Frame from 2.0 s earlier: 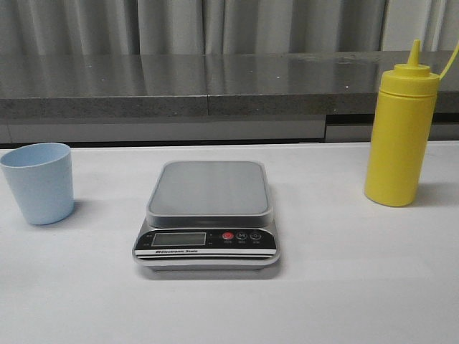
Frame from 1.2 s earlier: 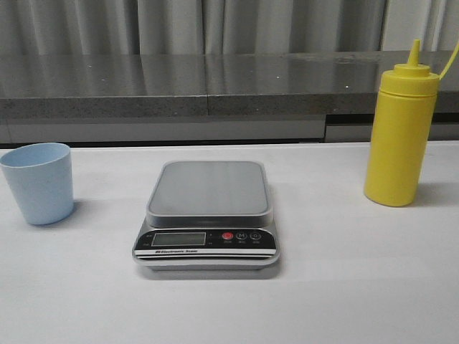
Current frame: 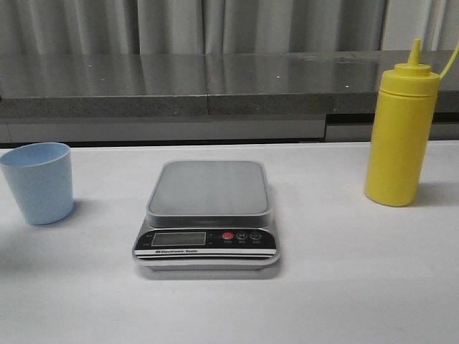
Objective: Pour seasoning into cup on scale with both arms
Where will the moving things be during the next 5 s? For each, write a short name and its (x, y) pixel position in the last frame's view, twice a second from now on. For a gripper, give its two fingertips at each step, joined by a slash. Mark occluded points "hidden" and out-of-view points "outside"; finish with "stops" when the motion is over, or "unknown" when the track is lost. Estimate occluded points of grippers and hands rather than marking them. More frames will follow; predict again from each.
light blue cup: (39, 183) (39, 183) (40, 181) (58, 160) (150, 109) (203, 133) (212, 147) (213, 153) stops
robot's left gripper: outside outside/(21, 158) (5, 183)/(17, 182) (16, 153)/(19, 153) (112, 83)/(115, 83) (190, 113)/(193, 114) (190, 133)/(198, 134) (188, 108)/(210, 109) (134, 4)/(139, 3) outside outside

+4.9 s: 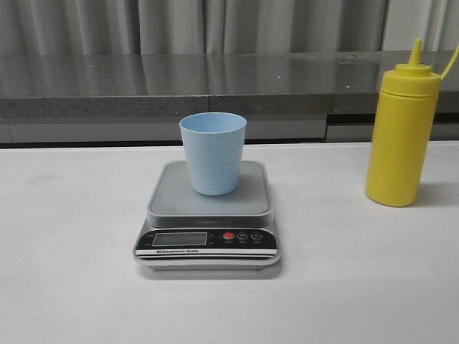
yellow squeeze bottle: (401, 132) (401, 132) (401, 132) (401, 132) (401, 132) (401, 132) (401, 132) (401, 132) (399, 128) (400, 107) (391, 72)
robot's right gripper: outside outside outside outside outside (429, 121)/outside (409, 134)/outside (379, 147)/(430, 148) (377, 152)/(416, 153) (382, 124)/(423, 125) (373, 93)/(411, 76)

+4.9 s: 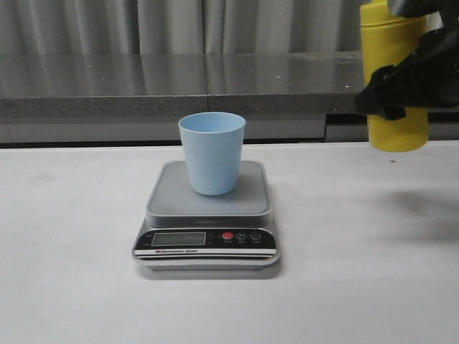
yellow squeeze bottle: (395, 71) (374, 75) (354, 80) (323, 64) (317, 67) (318, 61) (319, 55) (340, 65) (375, 85) (400, 110) (397, 121)
robot's right gripper: (379, 99)/(418, 85) (353, 87)/(381, 57) (371, 106)/(381, 65) (348, 82)/(340, 38) (343, 74)/(328, 32) (352, 76)/(331, 37) (335, 87)/(327, 43) (345, 66)/(379, 41) (379, 91)/(420, 81) (383, 134)/(421, 127) (377, 155)/(414, 149)

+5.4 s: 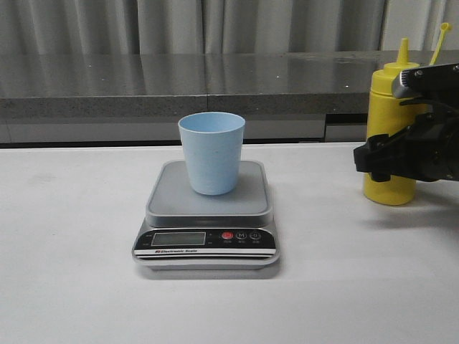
robot's right gripper: (376, 156)/(415, 149) (382, 152)/(428, 144) (420, 138)/outside outside outside stops

